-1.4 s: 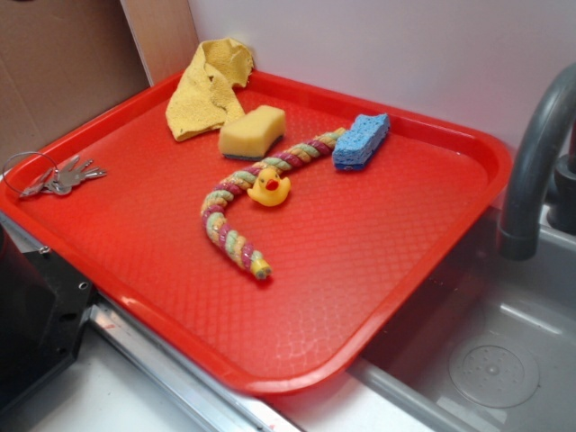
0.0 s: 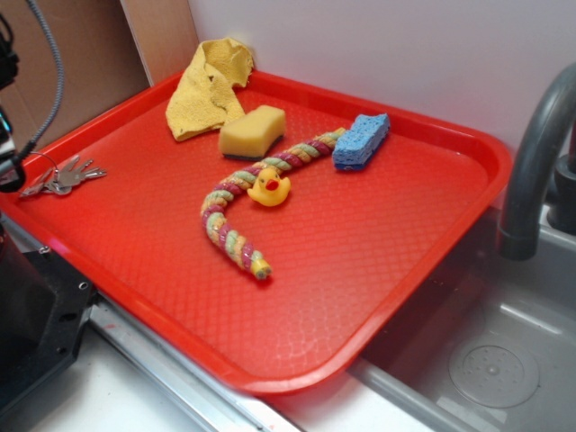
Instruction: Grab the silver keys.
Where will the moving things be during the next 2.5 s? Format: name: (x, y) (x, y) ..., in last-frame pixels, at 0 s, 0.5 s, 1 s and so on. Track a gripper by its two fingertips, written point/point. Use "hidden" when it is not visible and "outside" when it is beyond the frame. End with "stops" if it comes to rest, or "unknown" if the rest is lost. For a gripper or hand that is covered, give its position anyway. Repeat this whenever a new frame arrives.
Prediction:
silver keys on a wire ring: (60, 176) (60, 176) (60, 176) (60, 176) (59, 178) (103, 93)
black robot gripper: (13, 189)/(2, 176) (24, 188)/(14, 176) (36, 187)/(26, 176) (38, 184)/(31, 177) (39, 178)/(32, 172) (98, 54)/(88, 50)

